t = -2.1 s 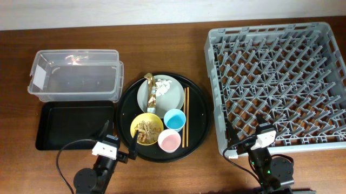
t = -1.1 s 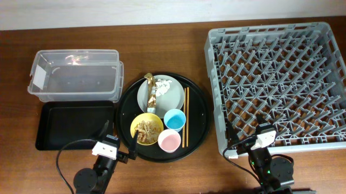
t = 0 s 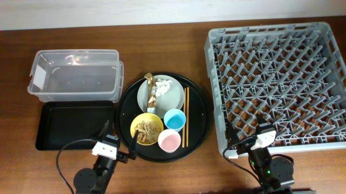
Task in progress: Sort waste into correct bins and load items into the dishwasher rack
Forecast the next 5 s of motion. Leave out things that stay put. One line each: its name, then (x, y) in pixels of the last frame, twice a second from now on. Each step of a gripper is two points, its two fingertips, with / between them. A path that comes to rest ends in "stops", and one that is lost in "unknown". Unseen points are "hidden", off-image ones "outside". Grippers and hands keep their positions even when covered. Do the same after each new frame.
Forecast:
pink cup: (169, 141) (169, 141) (169, 141) (170, 140) (171, 140) (171, 140) (197, 134) (223, 128) (249, 122) stops
blue cup: (175, 120) (175, 120) (175, 120) (175, 119) (176, 119) (176, 118) (183, 120) (189, 122) (195, 124) (195, 126) (192, 129)
robot's left gripper: (109, 121)/(137, 130) (109, 121)/(137, 130) (109, 121)/(137, 130) (112, 121)/(140, 132) (116, 123)/(143, 134) (161, 137)/(163, 137) (179, 119)/(179, 119) (158, 117)/(176, 122) (160, 120)/(178, 129) (146, 133)/(164, 138) (140, 136)/(160, 142)
robot's right gripper: (229, 122)/(256, 115) (229, 122)/(256, 115) (229, 122)/(256, 115) (229, 122)/(256, 115) (229, 135)/(254, 123) (220, 146)/(242, 137) (207, 144)/(213, 121) (252, 129)/(268, 131) (235, 113)/(257, 117) (190, 125)/(205, 118) (194, 121)/(196, 120)

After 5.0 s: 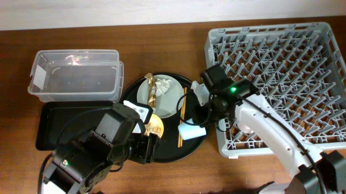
blue cup: (192, 129) (192, 118) (202, 127) (198, 124) (192, 120) (182, 114) (185, 119) (244, 108) (274, 112) (278, 117) (279, 118)
yellow bowl: (147, 129) (147, 129) (147, 129) (147, 129) (148, 129) (148, 129) (148, 129) (148, 129) (148, 129) (148, 129) (127, 122)
food scraps: (148, 132) (148, 132) (148, 132) (148, 132) (148, 133) (148, 133) (148, 133) (148, 133) (148, 133) (148, 133) (125, 127)
robot's left gripper: (140, 136)/(160, 142) (137, 137)/(161, 143) (135, 138)/(160, 145) (135, 138)/(160, 144) (179, 116)/(192, 119) (172, 111)/(172, 111) (175, 118)/(175, 118) (164, 115)/(176, 121) (159, 115)/(174, 121) (117, 117)/(140, 118) (161, 138)/(161, 138)
robot's right gripper: (194, 121)/(196, 120) (190, 132)/(200, 128) (192, 123)/(202, 117) (183, 126)/(197, 120) (245, 144)/(268, 145) (194, 140)/(212, 123) (187, 138)/(190, 119) (244, 116)/(255, 118) (274, 102)/(299, 114) (274, 144)/(312, 141) (274, 144)/(312, 142)

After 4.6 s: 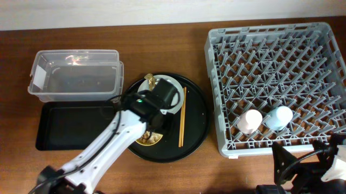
yellow bowl: (148, 129) (120, 119) (100, 114) (99, 118) (123, 126) (147, 133) stops
gold wrapper: (151, 93) (151, 93) (151, 93) (151, 93) (151, 93) (151, 94) (125, 84) (87, 77) (78, 84) stops
crumpled white tissue: hidden hidden (163, 87) (163, 87) (163, 87) (163, 87) (163, 87) (163, 87) hidden hidden (90, 77)
food scraps: (148, 133) (116, 124) (96, 125) (92, 131) stops
robot's left gripper: (150, 123)/(163, 125) (152, 130)/(152, 130) (106, 107)/(106, 107) (97, 109)/(97, 109) (137, 125)/(137, 125) (150, 116)/(176, 121) (150, 102)/(150, 102) (133, 71)/(151, 72) (139, 66)/(139, 66) (91, 84)/(113, 80) (88, 139)/(121, 136)

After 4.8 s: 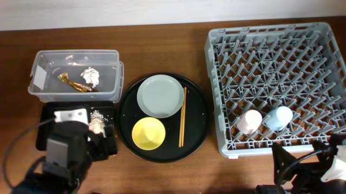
yellow bowl: (149, 133) (149, 133) (149, 133) (149, 133) (149, 133) (157, 133) (211, 94) (236, 89) (256, 85) stops
grey plate: (161, 96) (161, 96) (161, 96) (161, 96) (161, 96) (156, 97) (151, 99) (151, 99) (165, 93) (231, 62) (286, 66)
wooden chopstick: (182, 117) (182, 117) (182, 117) (182, 117) (182, 117) (181, 113) (181, 108) stops
wooden chopstick: (184, 117) (184, 117) (184, 117) (184, 117) (184, 117) (183, 113) (182, 107) stops
robot's left gripper: (78, 132)/(111, 126) (87, 121)/(120, 125) (107, 121)/(135, 129) stops
robot's right gripper: (274, 144)/(312, 142) (274, 144)/(312, 142) (274, 144)/(311, 142) (273, 144)/(311, 142) (208, 136)/(230, 133) (165, 138)/(166, 138) (269, 83)/(269, 83) (280, 75)/(280, 75) (164, 110)/(179, 111) (175, 105)/(175, 105) (307, 69)/(307, 69)

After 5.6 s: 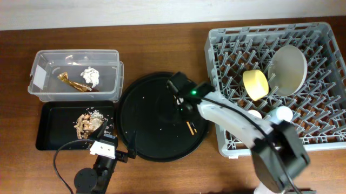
wooden chopstick: (181, 108) (180, 111) hidden (226, 97) stops
wooden chopstick: (183, 106) (186, 107) (186, 107) (187, 107) (197, 107) (214, 107) (227, 106) stops
robot's right gripper: (176, 117)/(185, 114) (180, 121)/(180, 120) (221, 94)/(229, 94) (185, 122)/(191, 121) (232, 88)/(232, 88) (234, 127)/(265, 112) (253, 124)/(285, 122) (233, 119)/(260, 113) (232, 121)/(258, 115) (232, 121)/(258, 115) unknown

